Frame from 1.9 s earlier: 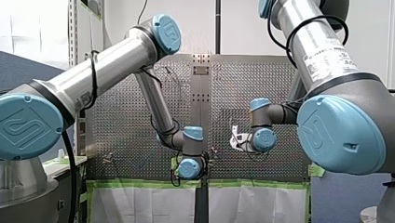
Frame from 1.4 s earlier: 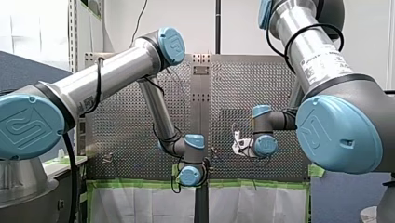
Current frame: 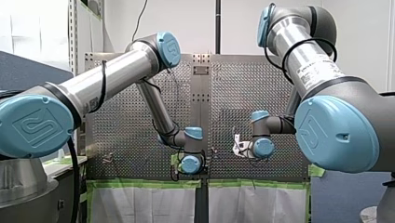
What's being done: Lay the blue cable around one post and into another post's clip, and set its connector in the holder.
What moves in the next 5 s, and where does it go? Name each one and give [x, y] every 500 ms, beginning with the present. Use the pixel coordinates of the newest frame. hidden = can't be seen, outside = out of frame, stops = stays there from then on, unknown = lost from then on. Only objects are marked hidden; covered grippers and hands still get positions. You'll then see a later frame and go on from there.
robot's left gripper: [202, 155] [200, 159] [199, 157] [199, 154] [200, 151] [199, 151] [196, 157] [199, 156] [203, 155] [205, 149] [207, 148]
robot's right gripper: [252, 152] [253, 152] [256, 152] [258, 153] [259, 154] [262, 151] [262, 153] stops

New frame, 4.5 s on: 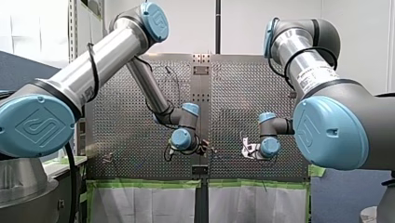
robot's left gripper: [205, 149] [207, 148] [211, 148] [212, 148] [212, 148] [211, 148] [210, 146] [196, 136] [175, 135] [175, 119] [169, 94]

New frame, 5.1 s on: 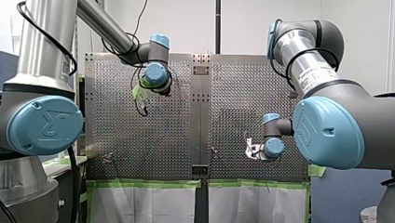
robot's left gripper: [166, 90] [156, 72] [149, 57] [152, 65] [151, 68] [155, 67] [155, 70] [151, 60] [149, 58] [149, 64] [153, 76]

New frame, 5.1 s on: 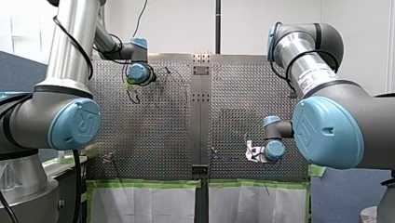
blue cable: [186, 124] [187, 123] [189, 122] [190, 121] stops
robot's right gripper: [265, 159] [271, 152] [271, 135] [268, 107] [273, 84] [283, 82] [295, 78] [302, 86] [297, 92] [297, 93] [293, 93]

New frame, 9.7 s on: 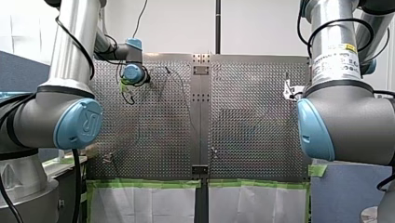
robot's left gripper: [147, 78] [148, 78] [152, 75] [153, 80] [154, 76] [147, 65] [143, 41] [154, 42] [155, 50] [149, 60] [147, 60]

